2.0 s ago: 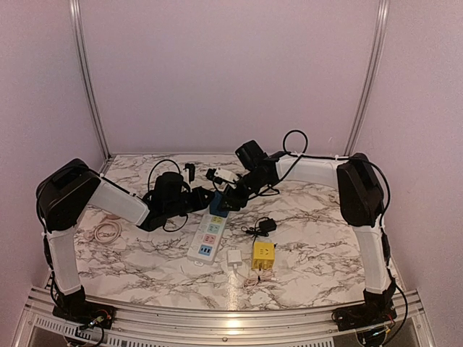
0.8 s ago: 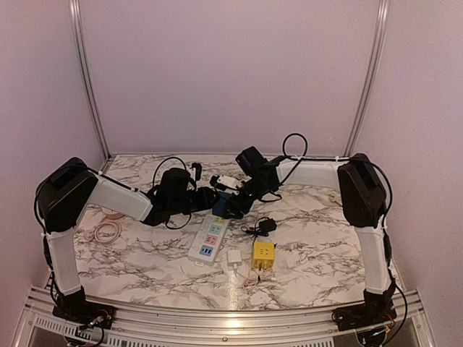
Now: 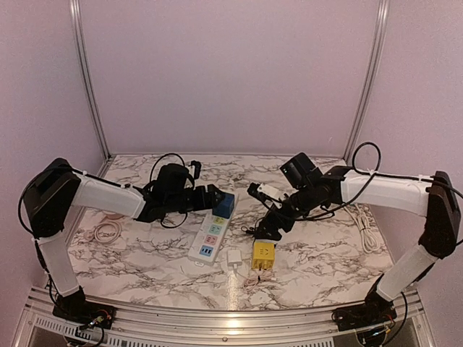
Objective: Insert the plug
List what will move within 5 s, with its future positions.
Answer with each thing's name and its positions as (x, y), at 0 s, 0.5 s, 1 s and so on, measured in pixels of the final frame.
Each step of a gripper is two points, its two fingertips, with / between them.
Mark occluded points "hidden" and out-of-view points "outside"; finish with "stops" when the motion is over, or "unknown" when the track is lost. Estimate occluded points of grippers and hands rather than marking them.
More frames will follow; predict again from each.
yellow cube socket: (263, 256) (262, 256) (259, 256) (251, 245) (241, 229) (236, 232) (234, 249) (232, 255) (230, 255) (218, 227) (216, 223)
robot's left gripper: (205, 199)/(223, 196) (190, 195)/(213, 192) (181, 208)/(203, 206) (183, 209)/(205, 210) (196, 184)/(215, 218) (233, 224)/(228, 270) (237, 237)/(224, 274) (235, 249)/(225, 271) (236, 250)/(228, 273) (209, 211)/(220, 238) (204, 205)/(209, 229)
robot's right gripper: (255, 237)/(266, 219) (263, 261)/(272, 242) (264, 264)/(270, 246) (260, 261)/(263, 251) (253, 228)/(254, 216) (248, 239)/(245, 227) (245, 254)/(242, 243) (241, 260)/(237, 249) (242, 262)/(238, 250) (270, 242)/(263, 201) (255, 233)/(249, 198)

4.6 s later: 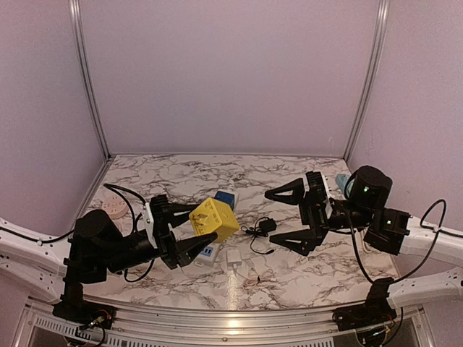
yellow cube socket: (214, 220) (216, 224) (217, 226) (215, 224) (210, 219) (203, 221) (224, 239) (228, 249) (225, 253) (219, 249) (213, 238)
robot's left gripper: (204, 208)/(216, 234) (206, 208)/(209, 232) (207, 212)/(207, 238) (206, 211)/(207, 238) (201, 205)/(202, 232) (167, 186)/(171, 227) (208, 217)/(213, 266) (216, 231)/(216, 276) (220, 241)/(220, 271) (212, 240)/(213, 267) (208, 229)/(210, 257)
robot's right gripper: (271, 238)/(267, 197) (250, 236)/(242, 201) (238, 239)/(226, 202) (232, 251)/(219, 214) (219, 237)/(210, 214) (209, 232)/(209, 211) (231, 255)/(229, 234) (236, 264)/(231, 242) (234, 268)/(229, 246) (237, 270)/(230, 236) (220, 258)/(216, 219)

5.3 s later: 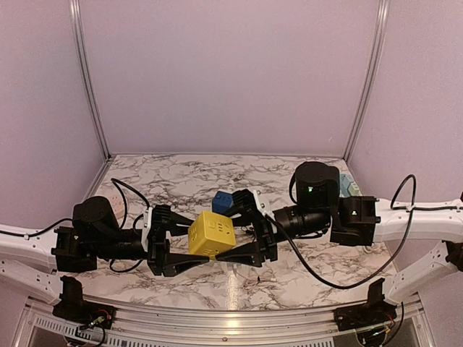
yellow cube socket: (211, 236) (209, 234) (209, 229) (209, 225) (214, 228) stops
robot's left gripper: (206, 227)/(208, 256) (204, 227)/(206, 256) (179, 207)/(193, 241) (163, 193)/(181, 198) (182, 203)/(199, 203) (188, 208)/(201, 208) (188, 208)/(200, 208) (188, 210)/(198, 211) stops
robot's right gripper: (217, 259)/(212, 227) (214, 252)/(210, 228) (210, 238)/(211, 216) (210, 236)/(215, 220) (215, 236)/(221, 224) (213, 236)/(219, 225) stops

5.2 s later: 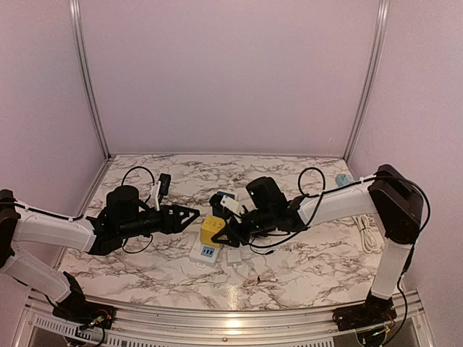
robot's left gripper: (188, 212)/(199, 213) (189, 213)/(199, 213) (189, 213)/(199, 214) (188, 214)/(198, 215) (188, 214)/(198, 216) (188, 216)/(198, 217) (191, 222)/(201, 223) (199, 223)/(203, 224) (201, 225)/(203, 226) (203, 223)/(203, 223) (204, 222)/(206, 222)

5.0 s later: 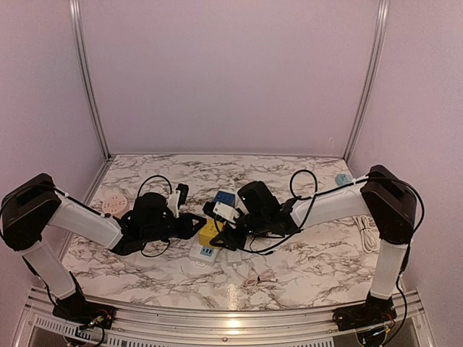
white power strip: (216, 228) (217, 228) (218, 228) (225, 227) (240, 226) (246, 221) (251, 216) stops
blue cube socket: (224, 205) (225, 205) (225, 205) (231, 204) (245, 202) (248, 198) (251, 193) stops
yellow cube socket: (211, 233) (215, 235) (216, 235) (223, 234) (239, 232) (248, 226) (257, 220) stops
black power adapter: (267, 226) (267, 226) (267, 226) (269, 226) (275, 226) (278, 226) (282, 226) (284, 232) (284, 244) (280, 250) (280, 250)
white charger with cable: (234, 257) (234, 257) (234, 257) (242, 258) (261, 259) (265, 261) (269, 262) (270, 263) (270, 263) (265, 272) (264, 273)
robot's left gripper: (204, 222)/(206, 222) (200, 221)/(213, 223) (181, 236)/(202, 241) (191, 253)/(216, 262) (211, 247)/(225, 250) (226, 239)/(237, 242) (241, 232)/(252, 234) (232, 233)/(248, 235) (219, 232)/(236, 234) (214, 227)/(232, 229) (205, 223)/(225, 225)
robot's right gripper: (212, 243)/(217, 230) (212, 242)/(222, 219) (235, 225)/(250, 204) (248, 216)/(266, 194) (254, 214)/(272, 192) (263, 215)/(283, 195) (279, 212)/(298, 207) (276, 223)/(289, 220) (276, 244)/(285, 241) (267, 264)/(275, 260) (251, 233)/(276, 219)

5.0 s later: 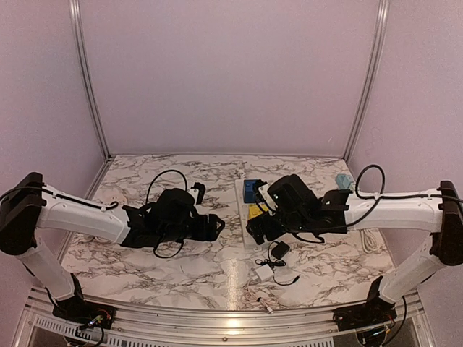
white power strip: (252, 213) (252, 213) (250, 213) (247, 212) (269, 201) (293, 205) (314, 209) (312, 205) stops
blue cube socket: (252, 191) (252, 191) (250, 190) (245, 189) (261, 180) (287, 184) (310, 187) stops
yellow cube socket: (259, 218) (259, 218) (258, 218) (255, 215) (283, 204) (305, 209) (324, 213) (323, 209) (323, 209) hidden hidden
robot's left gripper: (202, 223)/(223, 224) (183, 214)/(206, 214) (181, 213)/(204, 213) (180, 213)/(202, 213) (178, 213)/(201, 214) (181, 214)/(204, 214) (180, 213)/(202, 213) (156, 206)/(182, 204) (106, 199)/(130, 188) (101, 203)/(122, 191) (100, 210)/(121, 198)
robot's right gripper: (247, 229)/(273, 215) (243, 232)/(269, 221) (242, 231)/(264, 225) (246, 223)/(263, 219) (277, 209)/(294, 207) (303, 220)/(319, 220) (316, 218)/(332, 220) (314, 211)/(338, 216) (314, 193)/(339, 196) (291, 208)/(317, 204) (289, 210)/(315, 205)

